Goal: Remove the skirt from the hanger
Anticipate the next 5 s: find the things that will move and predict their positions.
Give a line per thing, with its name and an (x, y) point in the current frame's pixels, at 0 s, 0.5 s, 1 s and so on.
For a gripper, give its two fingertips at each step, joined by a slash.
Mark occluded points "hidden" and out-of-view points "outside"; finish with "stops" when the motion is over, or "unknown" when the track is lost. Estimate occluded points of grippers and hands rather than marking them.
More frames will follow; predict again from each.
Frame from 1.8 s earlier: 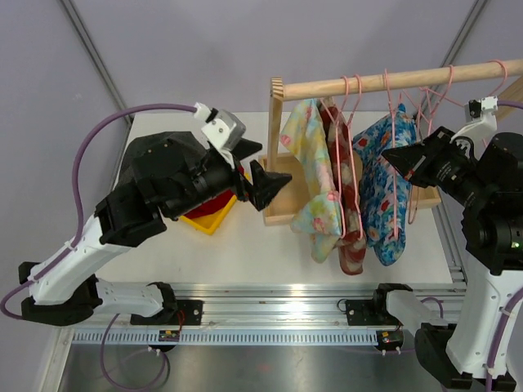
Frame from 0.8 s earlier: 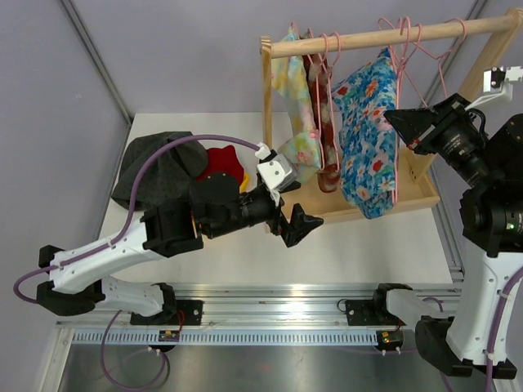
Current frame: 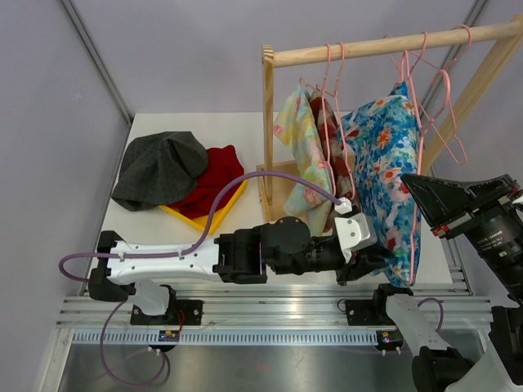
blue floral skirt: (384, 180) (381, 189) (352, 264) (312, 288) (299, 271) (258, 231) (202, 176) (197, 172) (192, 169) (188, 167) (185, 166)
red plaid skirt: (332, 160) (327, 135) (329, 151) (327, 150) (330, 152) (330, 151) (336, 150) (338, 151) (340, 153) (339, 151) (334, 146)
pastel floral skirt: (305, 162) (297, 131) (300, 142) (299, 141) (300, 142) (301, 140) (306, 143) (309, 147) (312, 151) (313, 150) (310, 144)
pink wire hanger: (418, 159) (418, 154) (409, 148) (389, 141) (375, 131) (371, 111) (381, 93) (386, 96) (390, 98) (389, 100) (382, 99)
pink wire hanger: (338, 122) (332, 110) (331, 116) (329, 114) (332, 114) (334, 112) (339, 110) (340, 108) stops
pink wire hanger: (323, 119) (317, 109) (316, 113) (314, 112) (316, 112) (317, 111) (321, 109) stops
robot's left gripper: (388, 252)/(391, 262) (370, 284)/(370, 284) (298, 367)/(298, 368) (278, 334)/(278, 334) (251, 271)/(251, 271) (210, 173)/(210, 173) (161, 58)/(161, 58) (168, 126)/(185, 126) (155, 132)/(188, 130) (167, 196)/(197, 193) (178, 208)/(207, 207)
robot's right gripper: (407, 172)/(407, 172) (409, 165)/(409, 165) (401, 146)/(401, 146) (370, 153)/(370, 153) (362, 134)/(362, 134) (357, 119)/(357, 119) (374, 91)/(374, 91) (373, 100)/(373, 100) (388, 96)/(401, 117) (381, 93)/(397, 100) (348, 94)/(361, 103)

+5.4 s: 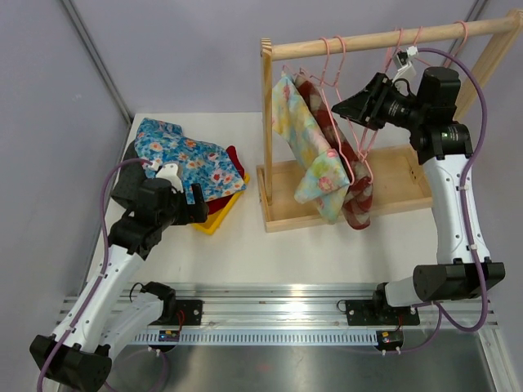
red plaid skirt: (338, 154) (347, 154) (353, 164) (357, 168) (360, 177) (365, 184) (380, 213) (330, 253) (311, 272) (259, 248) (199, 164)
pastel floral skirt: (311, 149) (309, 140) (309, 149) (306, 162) (306, 148) (309, 155) (310, 152) (309, 150) (312, 150) (313, 158) (310, 152)
pink wire hanger: (379, 98) (381, 99) (386, 104) (392, 110) (390, 110) (391, 110) (392, 110) (398, 110) (394, 110) (387, 110) (390, 110)
pink wire hanger: (340, 106) (351, 106) (362, 117) (373, 129) (378, 140) (379, 146) (380, 138) (379, 103) (371, 105) (368, 120) (353, 112)
pink wire hanger: (324, 108) (322, 108) (320, 117) (317, 122) (319, 120) (320, 122) (318, 122) (316, 120) (313, 117) (314, 122) (316, 121)
robot's left gripper: (178, 209)/(207, 207) (177, 207)/(206, 206) (201, 118)/(233, 128) (291, 156)/(314, 185) (348, 206)/(363, 245) (374, 246)/(375, 247) (359, 300)/(359, 300) (325, 364)/(325, 365) (301, 321)/(301, 321) (237, 209)/(237, 210) (167, 86)/(167, 86)
robot's right gripper: (334, 109)/(342, 113) (341, 105)/(341, 105) (354, 122)/(354, 122) (361, 126)/(361, 126) (368, 140)/(368, 140) (369, 144)/(369, 144) (371, 137)/(371, 137) (370, 105)/(370, 105) (360, 106)/(360, 106) (357, 120)/(363, 124) (357, 126)/(378, 135)

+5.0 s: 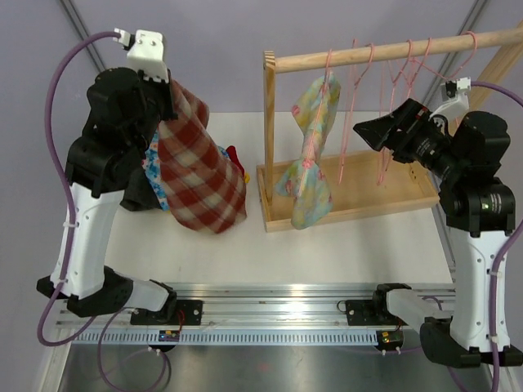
red plaid skirt: (199, 163) (199, 173) stops
pastel floral skirt: (310, 152) (314, 159) (313, 155) (314, 150) (319, 147) (324, 139) (333, 168) (336, 187) (305, 229) (313, 292) (321, 278)
pink wire hanger: (315, 121) (321, 124) (323, 124) (324, 121) (328, 115) (336, 110) (348, 145) (357, 154) (350, 135) (342, 115) (332, 110)
robot's left gripper: (167, 86)/(167, 86) (153, 140)/(177, 138) (142, 160)/(173, 153) (158, 203)/(187, 197) (161, 201)/(190, 196) (213, 135)/(245, 143) (303, 213)/(319, 241) (339, 234)/(339, 235) (303, 270)/(303, 270) (282, 311)/(282, 311) (258, 190)/(258, 190)
robot's right gripper: (357, 126)/(378, 135) (369, 147)/(389, 142) (342, 114)/(355, 116) (314, 119)/(323, 121) (317, 121)/(317, 121) (326, 105)/(326, 105) (341, 146)/(341, 146) (347, 156)/(347, 156) (341, 138)/(341, 138) (333, 110)/(333, 110) (323, 111)/(323, 111)

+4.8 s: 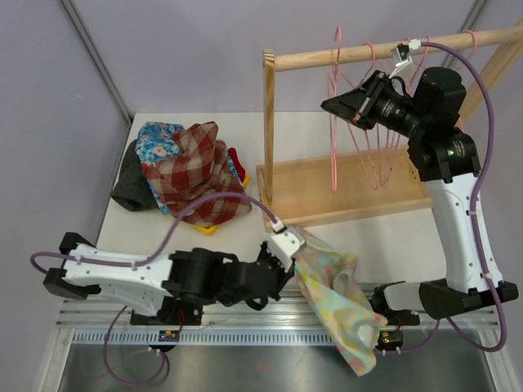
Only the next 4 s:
pastel floral skirt: (337, 298) (301, 255) (264, 212) (227, 168) stops
pink wire hanger: (333, 108) (331, 113) (329, 118) (326, 122) (319, 120) (323, 122) stops
robot's left gripper: (295, 269)/(296, 269) (192, 99)/(192, 99) (168, 117)/(171, 117) (146, 158)/(172, 145) (119, 152)/(151, 140) (150, 210)/(178, 204) (153, 211)/(181, 206) (158, 211)/(185, 206) (161, 202)/(188, 200)
robot's right gripper: (324, 105)/(324, 105) (326, 114)/(326, 114) (326, 121)/(326, 121) (318, 117)/(333, 127) (350, 127)/(372, 133) (418, 203)/(444, 210) (425, 208)/(451, 217) (425, 213)/(451, 223) (427, 219)/(455, 229)

